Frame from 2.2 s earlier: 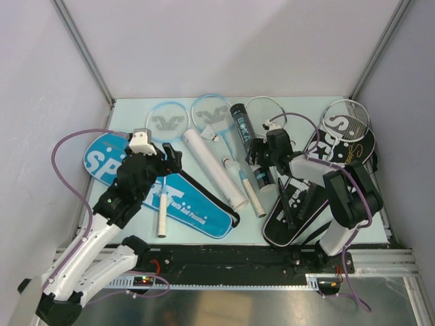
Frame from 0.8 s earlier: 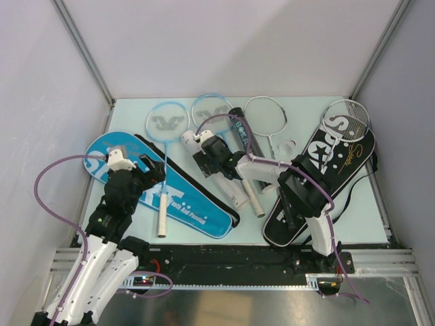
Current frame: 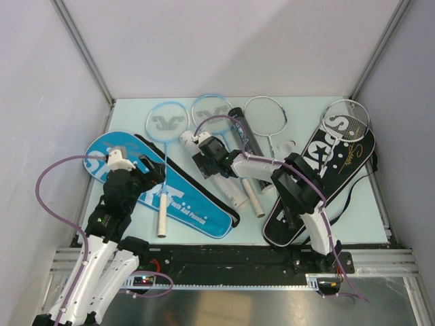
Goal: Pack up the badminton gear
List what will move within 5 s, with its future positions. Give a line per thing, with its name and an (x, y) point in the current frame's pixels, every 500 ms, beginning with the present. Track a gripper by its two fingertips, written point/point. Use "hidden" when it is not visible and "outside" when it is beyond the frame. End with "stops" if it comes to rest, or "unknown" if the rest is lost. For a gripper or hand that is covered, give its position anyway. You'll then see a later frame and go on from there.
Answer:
white shuttlecock tube: (215, 170) (234, 167) (253, 165) (252, 171) (251, 178) (253, 179) (255, 183) (256, 185) (256, 185) (256, 182) (259, 182)
clear plastic tube lid: (186, 134) (194, 131) (202, 128) (199, 137) (196, 146) (196, 152) (197, 158) (198, 160) (198, 159) (196, 156) (185, 144)
robot's left gripper: (143, 173)/(163, 164) (148, 147)/(168, 146) (169, 137)/(184, 143) (184, 141)/(195, 148) (199, 150)/(199, 150) (196, 153)/(196, 153) (186, 139)/(186, 139) (196, 154)/(201, 158) (203, 161)/(203, 161) (198, 157)/(198, 157) (183, 140)/(183, 140)
robot's right gripper: (205, 171)/(217, 163) (212, 165)/(222, 154) (242, 172)/(249, 158) (243, 183)/(246, 168) (242, 188)/(245, 174) (246, 190)/(247, 174) (249, 195)/(249, 180) stops

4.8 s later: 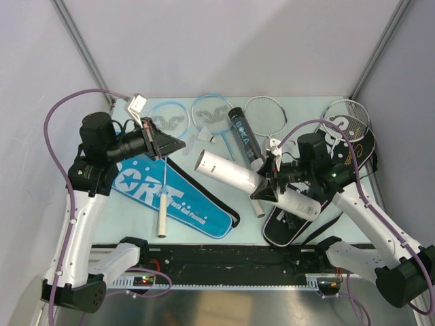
white shuttlecock tube: (258, 185) (260, 176) (267, 172) (277, 170) (287, 169) (291, 169) (289, 174) (278, 178) (265, 174) (259, 168) (259, 166)
clear plastic tube lid: (189, 144) (178, 143) (184, 149) (198, 157) hidden (202, 159) stops
white shuttlecock: (230, 166) (230, 166) (230, 166) (230, 166) (230, 166) hidden hidden hidden (191, 128) (200, 135) (207, 143)
robot's left gripper: (185, 143)/(185, 143) (175, 134)/(175, 134) (193, 149)/(193, 149) (197, 156)/(202, 155) (215, 164)/(226, 166) (223, 166)/(234, 170) (224, 166)/(224, 166) (209, 141)/(209, 141) (182, 132)/(182, 132) (193, 143)/(193, 143) (202, 150)/(202, 150)
robot's right gripper: (251, 195)/(252, 179) (250, 185)/(255, 170) (256, 170)/(267, 158) (265, 169)/(277, 159) (276, 169)/(289, 160) (279, 169)/(293, 161) (278, 170)/(292, 163) (267, 178)/(279, 171) (254, 176)/(264, 163) (255, 173)/(263, 156) (256, 171)/(265, 154)

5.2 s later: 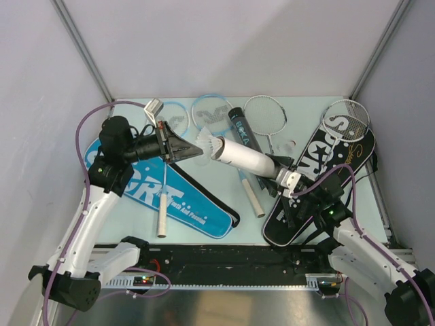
white shuttlecock tube: (259, 166) (259, 164) (259, 162) (260, 162) (263, 166) (260, 171) (256, 175) (256, 175) (257, 177) stops
white shuttlecock: (207, 135) (207, 135) (207, 135) (207, 135) (207, 135) (207, 135) (207, 138) (202, 135) (196, 112) (188, 116) (193, 134)
robot's left gripper: (203, 151)/(203, 151) (205, 154)/(207, 152) (191, 144)/(198, 144) (169, 124)/(181, 123) (186, 120)/(197, 119) (197, 128)/(206, 126) (207, 133)/(207, 133) (206, 131)/(206, 131) (195, 103)/(195, 103) (180, 111)/(180, 111) (189, 132)/(189, 132)
robot's right gripper: (256, 171)/(265, 154) (255, 173)/(263, 155) (255, 170)/(265, 153) (252, 167)/(263, 154) (256, 175)/(266, 159) (254, 180)/(263, 164) (248, 185)/(258, 168) (247, 183)/(257, 169) (249, 184)/(260, 169) stops

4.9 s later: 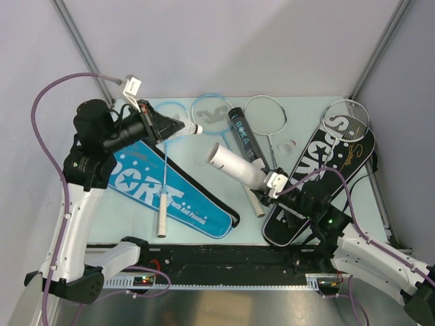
white shuttlecock tube: (256, 180) (251, 176) (249, 176) (247, 176) (246, 175) (244, 178) (236, 171) (229, 170) (222, 170) (219, 170) (207, 170)
white shuttlecock: (189, 128) (203, 149) hidden hidden hidden hidden hidden hidden hidden hidden hidden
robot's left gripper: (184, 124)/(184, 124) (201, 146)/(201, 146) (210, 155)/(210, 155) (213, 158)/(213, 158) (203, 146)/(211, 149) (180, 126)/(195, 134) (197, 144)/(211, 155) (218, 143)/(227, 158) (225, 145)/(232, 155) (224, 147)/(230, 156) (209, 144)/(217, 153)
robot's right gripper: (251, 188)/(260, 171) (247, 184)/(256, 167) (243, 187)/(250, 169) (240, 186)/(248, 169) (241, 184)/(249, 167) (240, 190)/(247, 172) (224, 178)/(233, 165) (214, 174)/(223, 162) (212, 176)/(221, 164) (217, 181)/(230, 166) (256, 160)/(274, 160)

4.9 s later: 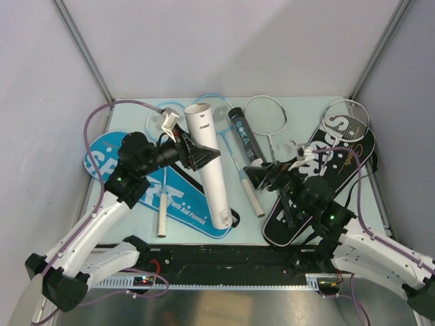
white shuttlecock tube: (209, 166) (203, 189) (204, 199) (203, 198) (203, 198) (196, 181) (192, 166) (193, 165) (196, 166) stops
white shuttlecock: (286, 147) hidden hidden hidden (282, 124) (272, 122) (259, 130) (245, 143) (232, 149) (223, 153) (222, 154)
robot's left gripper: (212, 143)/(220, 151) (209, 166)/(216, 176) (211, 178)/(218, 189) (210, 178)/(217, 189) (209, 178)/(217, 189) (205, 168)/(214, 182) (194, 147)/(204, 162) (198, 149)/(206, 165) (199, 151)/(207, 167) (195, 150)/(202, 166) (195, 150)/(203, 166)
robot's right gripper: (245, 167)/(262, 163) (278, 153)/(295, 152) (288, 152)/(297, 149) (294, 148)/(296, 147) (296, 139)/(296, 139) (286, 113)/(286, 113) (270, 132)/(270, 132) (252, 152)/(252, 152) (236, 157)/(236, 157) (231, 156)/(231, 156) (230, 155)/(232, 155)

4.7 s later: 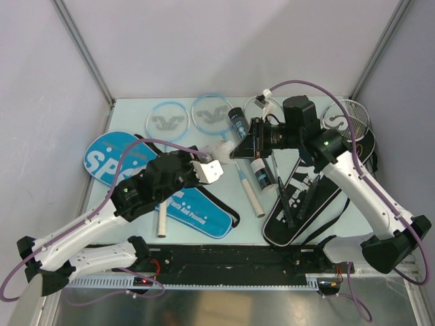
white shuttlecock tube: (197, 166) (198, 167) (199, 167) (197, 166) (191, 166) (175, 167) (162, 167) (158, 168) (154, 169) (156, 169) (165, 169)
clear plastic tube lid: hidden hidden hidden hidden hidden hidden (202, 159) (203, 159) (203, 159) (208, 158) (221, 144)
white shuttlecock: (222, 153) (222, 154) (222, 156) hidden (209, 151) (190, 151) (167, 152) (159, 152) (151, 153) (153, 153) (169, 153)
robot's left gripper: (195, 150)/(202, 166) (196, 149)/(204, 165) (201, 152)/(209, 168) (201, 152)/(209, 169) (198, 153)/(208, 169) (175, 153)/(189, 167) (155, 155)/(172, 165) (148, 155)/(166, 165) (149, 156)/(166, 166) (151, 156)/(168, 166) (165, 157)/(180, 168)
robot's right gripper: (230, 156)/(231, 156) (228, 153)/(233, 153) (221, 153)/(227, 152) (211, 159)/(218, 157) (215, 154)/(227, 150) (227, 134)/(237, 132) (210, 156)/(218, 157) (205, 157)/(212, 157) (210, 158)/(214, 158) (215, 158)/(215, 158) (232, 142)/(232, 142)

